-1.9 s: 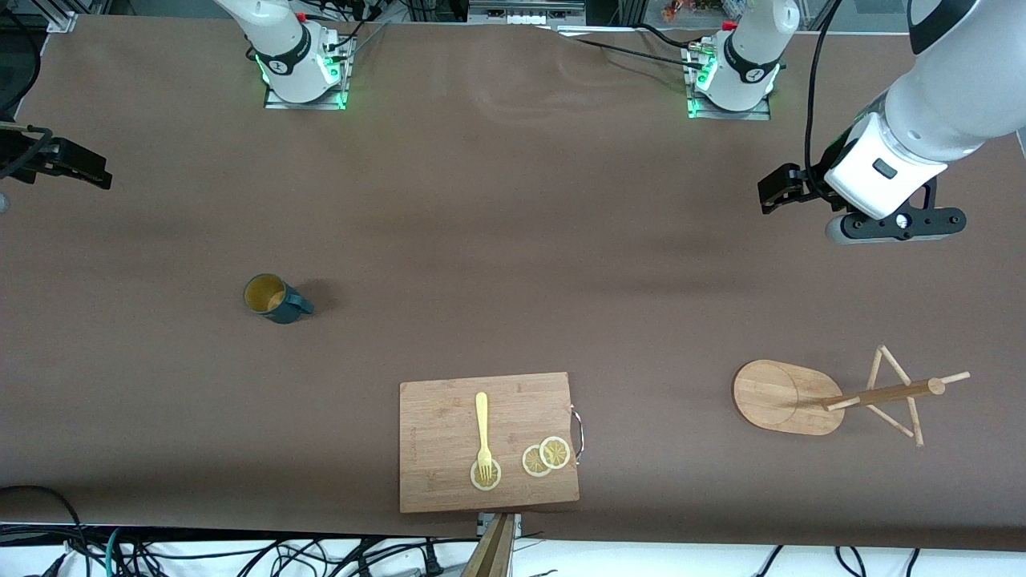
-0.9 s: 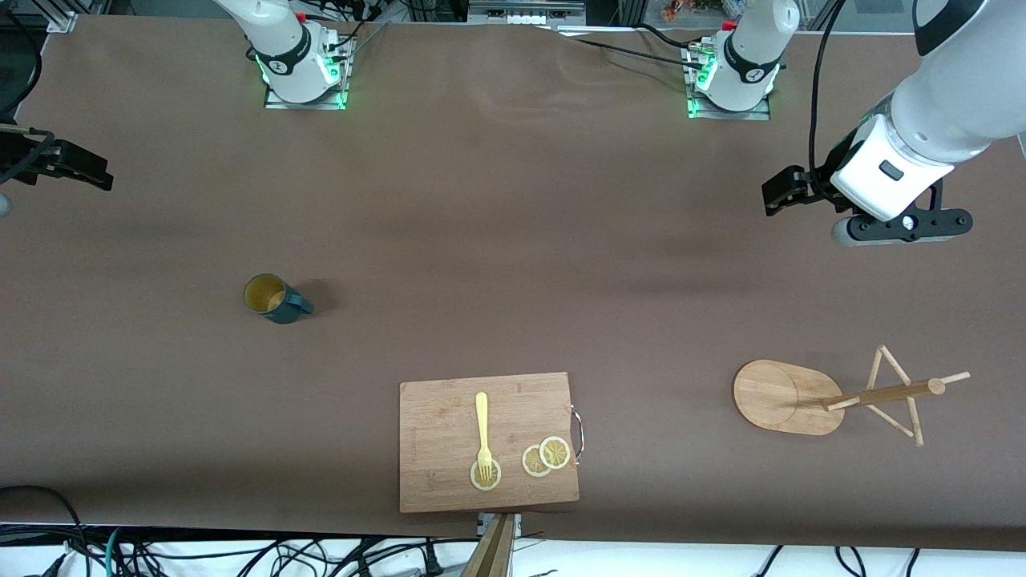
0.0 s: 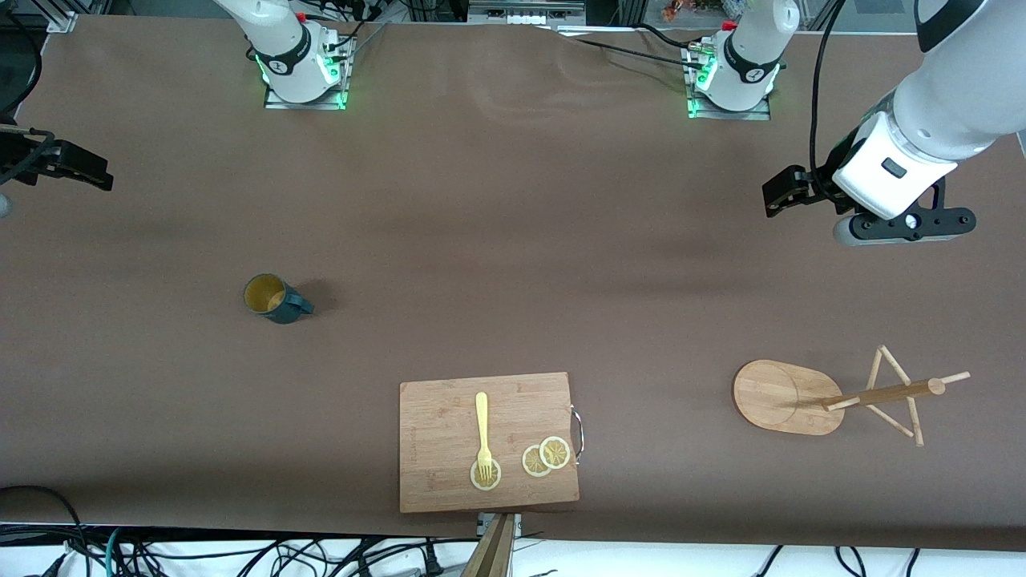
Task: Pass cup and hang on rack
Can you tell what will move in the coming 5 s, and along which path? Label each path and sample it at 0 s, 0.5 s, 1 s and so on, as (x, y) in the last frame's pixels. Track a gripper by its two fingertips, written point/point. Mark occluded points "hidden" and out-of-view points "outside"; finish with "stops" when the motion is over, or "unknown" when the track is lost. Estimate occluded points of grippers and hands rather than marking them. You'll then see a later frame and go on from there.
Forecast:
robot's right gripper: (38, 178)/(107, 184) (38, 179)/(107, 184) (37, 179)/(106, 184) (40, 182)/(109, 187) (53, 191)/(120, 195) (85, 224)/(145, 228) (147, 262)/(199, 264) (191, 269)/(238, 270) (205, 281)/(250, 281) (215, 290)/(258, 291) (221, 296)/(263, 296)

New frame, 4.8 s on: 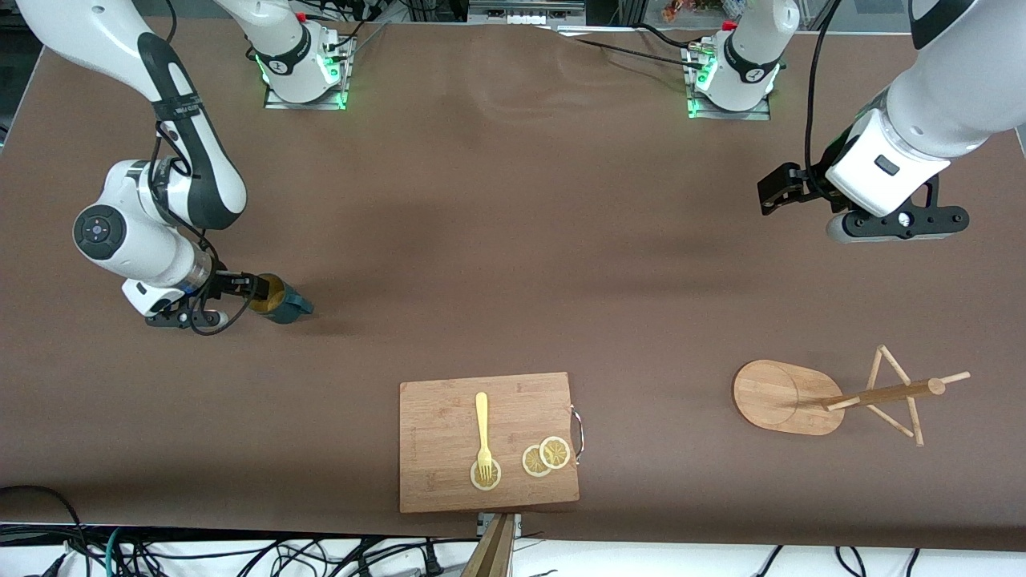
teal mug with yellow interior: (277, 298) (277, 298) (277, 298) (280, 302) (345, 297) (423, 290) (500, 277) (569, 254) (594, 239) (604, 235) (608, 234)
robot's left gripper: (766, 207)/(829, 204) (764, 207)/(828, 204) (764, 208)/(828, 205) (766, 207)/(830, 203) (792, 206)/(851, 195) (791, 201)/(848, 188) (836, 142)/(900, 129) (816, 168)/(869, 169) (786, 194)/(827, 208) (756, 186)/(784, 217) (732, 189)/(750, 225)
robot's right gripper: (219, 295)/(262, 295) (224, 297)/(264, 297) (239, 298)/(255, 298) (250, 300)/(252, 300) (280, 309)/(282, 309) (381, 295)/(383, 295) (479, 281)/(481, 280) (544, 254)/(546, 254) (568, 240)/(570, 240) (583, 230)/(585, 230) (583, 233)/(592, 231)

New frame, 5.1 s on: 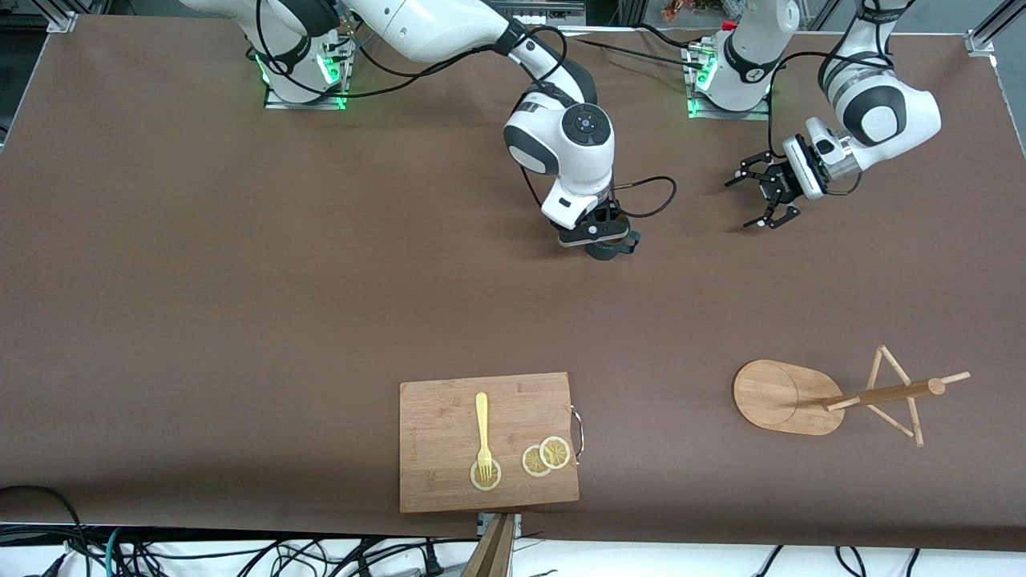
teal mug with yellow interior: (609, 234) (609, 234) (609, 234) (609, 234) (609, 235) (606, 243) (629, 259) (688, 272) (760, 275) (820, 281) (853, 298)
robot's left gripper: (727, 190)/(745, 226) (695, 191)/(708, 227) (672, 218)/(684, 256) (638, 235)/(650, 273) (618, 225)/(628, 263) (614, 240)/(616, 250) (637, 255)/(640, 264) (689, 255)/(692, 264) (764, 245)/(762, 251) (834, 242)/(827, 244) (863, 270)/(855, 269)
robot's right gripper: (576, 235)/(592, 233) (552, 236)/(597, 232) (490, 240)/(541, 236) (380, 249)/(438, 251) (269, 260)/(331, 267) (179, 264)/(248, 267) (87, 247)/(156, 253) (57, 228)/(122, 234) outside/(58, 208) (8, 184)/(80, 189) (16, 176)/(86, 182)

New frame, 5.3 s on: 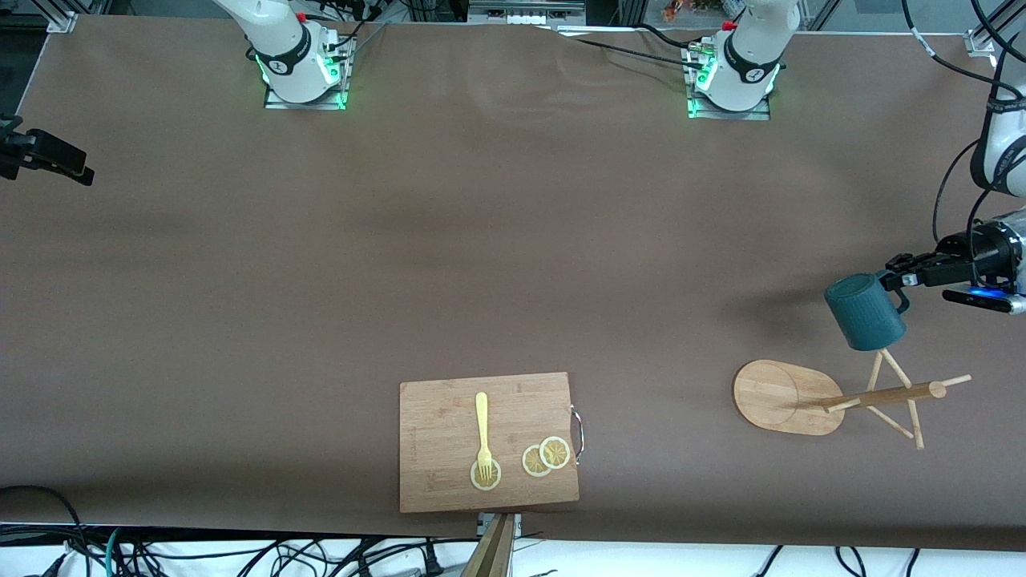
teal mug with yellow interior: (866, 311) (877, 322) (875, 324) (889, 343) (871, 362) stops
robot's left gripper: (884, 284)/(875, 282) (896, 295)/(886, 293) (896, 296)/(885, 293) (910, 316)/(899, 313) (916, 324)/(890, 315) (943, 310)/(906, 295) (1016, 219)/(1017, 214) (1016, 137)/outside (891, 153)/(953, 140) (872, 191)/(925, 176) (889, 189)/(944, 177)

